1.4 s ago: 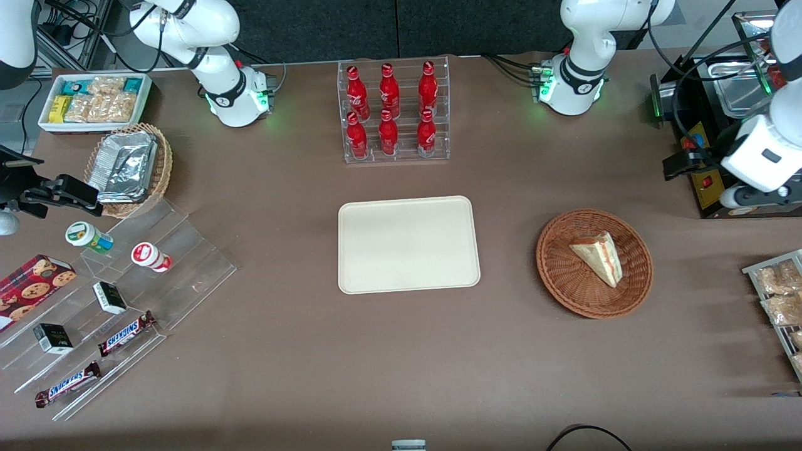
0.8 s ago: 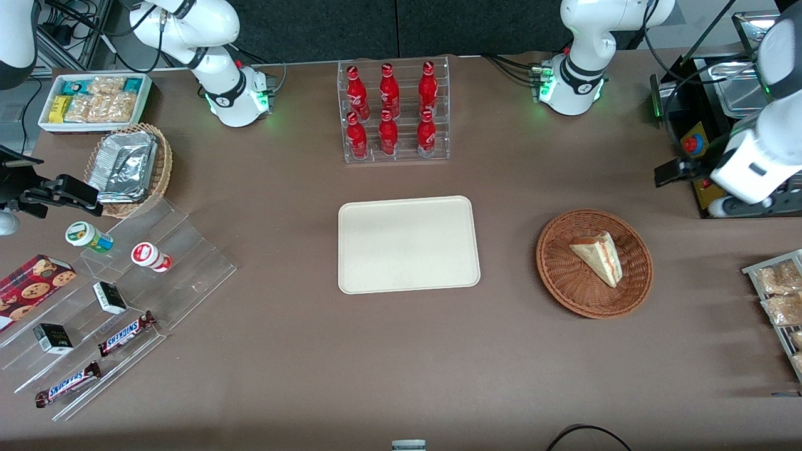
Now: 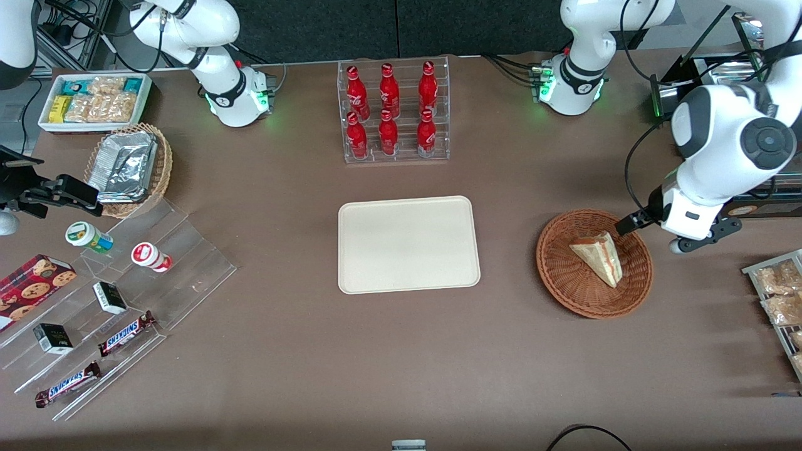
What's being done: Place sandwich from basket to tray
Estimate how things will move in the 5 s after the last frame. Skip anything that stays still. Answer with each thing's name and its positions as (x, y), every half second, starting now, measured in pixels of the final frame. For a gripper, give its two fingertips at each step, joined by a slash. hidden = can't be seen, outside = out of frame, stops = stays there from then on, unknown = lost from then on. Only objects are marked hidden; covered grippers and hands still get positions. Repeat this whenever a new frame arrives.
triangular sandwich: (600, 257) (600, 257) (600, 257) (600, 257) (600, 257) (596, 258) (573, 257) (500, 250) (449, 244) (422, 244) (421, 248)
gripper: (621, 232)/(655, 217) (612, 244)/(638, 223) (595, 250)/(620, 231) (589, 256)/(613, 238) (592, 250)/(601, 242) (593, 247)/(599, 243) (568, 243)/(574, 240) (488, 225)/(495, 223) (431, 224)/(438, 223) (418, 229)/(424, 229) (416, 230)/(422, 229)

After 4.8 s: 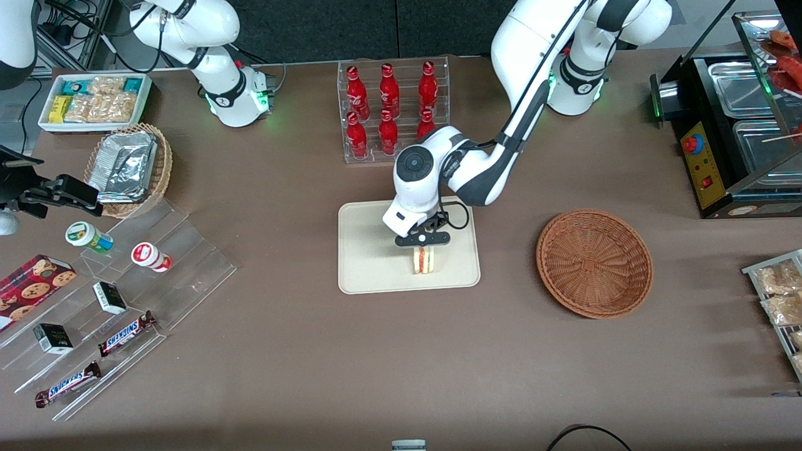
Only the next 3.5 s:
gripper: (420, 233)/(426, 232) (415, 230)/(422, 230) (405, 232)/(433, 230) (400, 237)/(434, 234) (443, 247)/(480, 250) (512, 256)/(554, 256) (570, 253)/(613, 252) (621, 216)/(665, 211)

